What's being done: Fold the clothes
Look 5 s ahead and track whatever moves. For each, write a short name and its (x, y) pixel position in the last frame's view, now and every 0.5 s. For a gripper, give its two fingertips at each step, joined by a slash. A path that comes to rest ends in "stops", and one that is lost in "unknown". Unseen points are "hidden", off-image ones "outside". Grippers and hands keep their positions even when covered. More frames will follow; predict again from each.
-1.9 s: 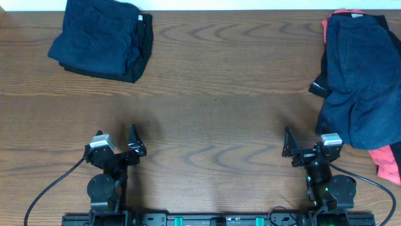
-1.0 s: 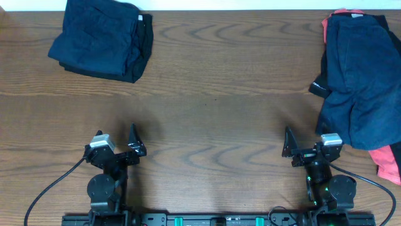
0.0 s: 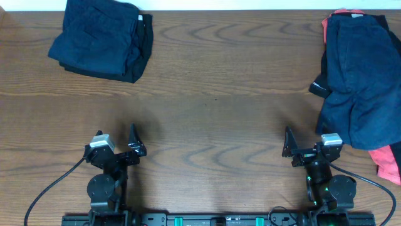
robot's left gripper: (102, 131)/(133, 124) (102, 131)/(133, 124) (107, 130)/(137, 125) (112, 121)/(143, 118) (117, 109)/(148, 106) (126, 78)/(158, 75) (168, 46)/(198, 50) (176, 60)/(205, 66) stops
robot's right gripper: (287, 127)/(321, 124) (288, 127)/(321, 124) (291, 122)/(326, 118) (291, 110)/(327, 103) (279, 58)/(311, 53) (275, 25)/(305, 19) (322, 7)/(352, 1) (332, 30)/(355, 29) (330, 42)/(348, 44) (334, 42)/(351, 45) (332, 39)/(348, 42)

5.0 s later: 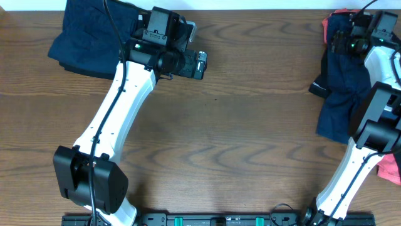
navy blue shorts: (362, 83) (362, 83) (362, 83) (362, 83) (360, 79) (330, 79) (282, 81) (253, 82) (250, 84) stops
robot's left gripper: (176, 59)/(206, 66) (176, 60)/(206, 66) (176, 60)/(206, 66) (176, 60)/(206, 66) (176, 56)/(206, 60) (131, 64)/(166, 64) (111, 77)/(148, 74) (117, 78)/(152, 76) (128, 78)/(159, 77) (142, 81)/(169, 78) (153, 84)/(177, 82)
robot's right gripper: (332, 39)/(348, 42) (339, 43)/(355, 46) (338, 47)/(353, 50) (346, 49)/(350, 50) (345, 43)/(345, 43) (286, 15)/(286, 15) (202, 43)/(202, 43) (184, 60)/(184, 60) (194, 86)/(204, 79) (256, 56)/(271, 54) (262, 57)/(277, 55)

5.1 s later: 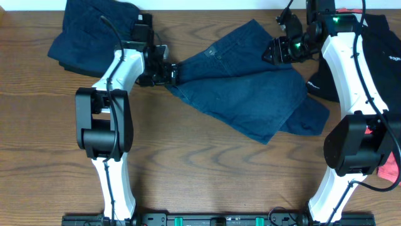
navy blue shorts: (249, 84) (232, 83) (215, 82) (197, 82) (196, 82) (194, 80) (194, 76) (207, 59) (188, 68) (211, 68) (213, 102)
robot's left gripper: (157, 82)/(178, 81) (174, 79)/(175, 79) (160, 70)/(161, 70) (146, 43)/(147, 43) (143, 45)/(144, 44) (137, 49)/(138, 49) (137, 51)/(138, 51) (117, 38)/(118, 37) (102, 37)/(103, 37) (102, 35)/(103, 35) (89, 94)/(90, 95)
robot's right gripper: (263, 58)/(277, 57) (266, 68)/(274, 67) (250, 84)/(257, 82) (226, 106)/(232, 101) (204, 135)/(212, 121) (200, 150)/(209, 126) (214, 126)/(214, 126) (270, 30)/(270, 30) (327, 13)/(327, 13) (357, 25)/(357, 25) (377, 86)/(377, 86)

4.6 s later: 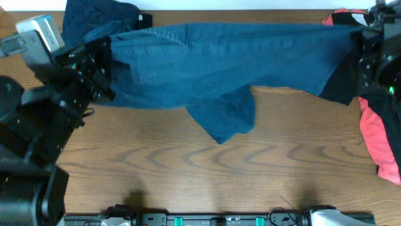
navy blue shorts: (216, 68) (212, 111) (213, 118) (217, 84) (218, 76) (222, 74) (222, 74) (222, 74) (222, 75) (222, 78) (218, 83)
robot's left gripper: (103, 38)/(104, 38) (88, 104)/(90, 104) (111, 74)/(112, 73) (136, 41)/(137, 40) (159, 23)/(160, 22) (154, 17)/(184, 13) (136, 44)/(170, 44) (130, 66)/(159, 67) (131, 63)/(157, 68) (148, 79)/(149, 79) (146, 113)/(146, 113)
robot's right gripper: (355, 36)/(355, 36) (388, 99)/(388, 99) (371, 64)/(371, 64) (320, 32)/(320, 32) (305, 17)/(305, 17) outside (279, 32)/(308, 30) (253, 54)/(277, 51) (237, 64)/(256, 58) (239, 63)/(255, 57) (241, 68)/(255, 62)

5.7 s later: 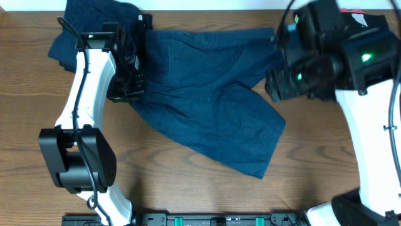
navy blue shorts: (209, 93) (209, 93) (209, 93) (209, 91) (209, 90) (212, 90) (219, 93) (229, 105) (221, 103) (215, 101) (215, 102)
robot's left gripper: (138, 101)/(139, 100) (138, 94)/(138, 94) (138, 93)/(138, 93) (138, 93)/(138, 93) (138, 94)/(138, 93) (134, 100)/(135, 100) (124, 110)/(125, 110) (129, 114)/(129, 113) (131, 102)/(131, 102) (135, 100)/(136, 100) (136, 100)/(143, 97)
robot's right gripper: (267, 91)/(291, 84) (247, 159)/(266, 155) (249, 181)/(265, 179) (248, 179)/(260, 178) (257, 172)/(257, 172) (291, 117)/(291, 117) (330, 89)/(330, 89) (334, 89)/(334, 89) (302, 62)/(302, 62) (277, 47)/(277, 47) (261, 52)/(261, 52)

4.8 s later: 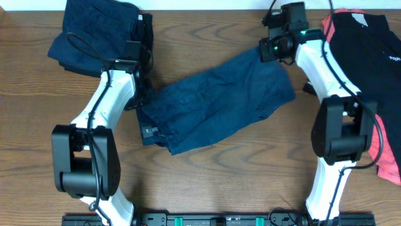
navy blue shorts: (215, 102) (214, 102) (214, 102) (214, 102) (218, 102) (224, 101) (222, 103) (201, 101) (188, 95) (194, 88) (207, 80)
robot's left gripper: (139, 102)/(139, 101) (122, 103)/(141, 97) (125, 99)/(152, 89) (134, 125)/(160, 117) (144, 135)/(168, 128) (161, 122)/(175, 118) (162, 130)/(163, 130) (138, 111)/(138, 111) (124, 95)/(125, 94) (138, 78)/(139, 78) (191, 59)/(192, 59)
robot's right gripper: (262, 50)/(262, 50) (261, 53)/(274, 51) (260, 49)/(282, 45) (254, 78)/(272, 75) (253, 83)/(270, 80) (255, 83)/(269, 81) (255, 83)/(264, 81) (256, 68)/(259, 67) (242, 82)/(242, 82) (236, 86)/(236, 86) (234, 86)/(234, 86)

